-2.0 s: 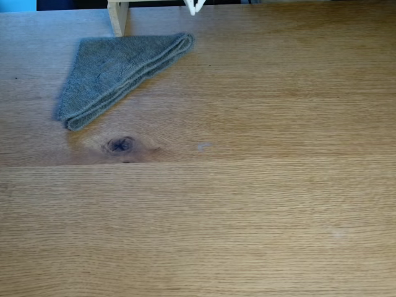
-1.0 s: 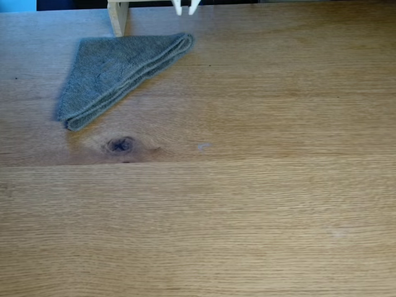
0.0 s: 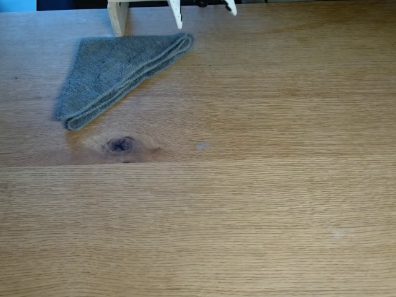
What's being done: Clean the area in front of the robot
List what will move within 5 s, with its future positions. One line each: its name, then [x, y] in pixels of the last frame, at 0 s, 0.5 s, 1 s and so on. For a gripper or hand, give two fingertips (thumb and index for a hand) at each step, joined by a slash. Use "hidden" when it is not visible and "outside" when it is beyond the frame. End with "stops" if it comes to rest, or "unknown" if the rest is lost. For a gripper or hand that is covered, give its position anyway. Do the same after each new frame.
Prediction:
white robot gripper: [180, 28]/[235, 15] [157, 24]/[212, 22] [98, 50]/[147, 58] [97, 56]/[128, 65] [98, 62]/[111, 66] [88, 61]/[93, 61] [114, 47]/[117, 46] [136, 37]/[140, 34] [104, 49]/[130, 49] [88, 63]/[142, 70] [90, 70]/[135, 85]
human hand: outside outside outside [360, 2]/[361, 14] [356, 9]/[356, 22] outside outside outside outside [359, 15]/[357, 28] [347, 33]/[345, 45]

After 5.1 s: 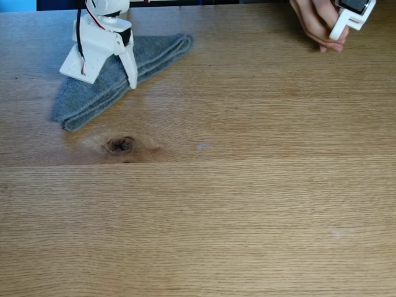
grey folded cloth: [112, 74] [99, 76] [98, 77] [136, 82] [194, 101] [196, 122] [197, 142] [195, 155] [187, 157] [179, 159] [175, 148]
white robot gripper: [90, 72]/[134, 88] [88, 74]/[101, 85] [84, 63]/[97, 71] [118, 55]/[135, 57] [181, 80]/[199, 74] [192, 112]/[209, 105] [203, 144]/[218, 137] [204, 165]/[219, 157] [193, 168]/[208, 161] [181, 171]/[197, 164] [176, 151]/[192, 145]
human hand: [344, 37]/[342, 49] [361, 24]/[356, 39] [378, 10]/[371, 26] outside outside outside outside outside outside outside outside

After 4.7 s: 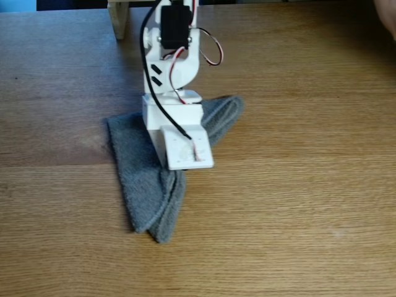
grey folded cloth: [163, 157] [184, 143] [164, 120] [100, 86] [82, 69] [87, 74] [92, 79] [95, 82] stops
white robot gripper: [164, 170]/[180, 165] [183, 138]/[199, 132] [155, 100]/[172, 98] [80, 61]/[98, 63] [74, 43]/[88, 45] [114, 44]/[124, 43] [154, 44]/[161, 42] [176, 37]/[180, 33] [174, 20]/[177, 16] [180, 16]/[186, 13] [182, 16]/[193, 15]

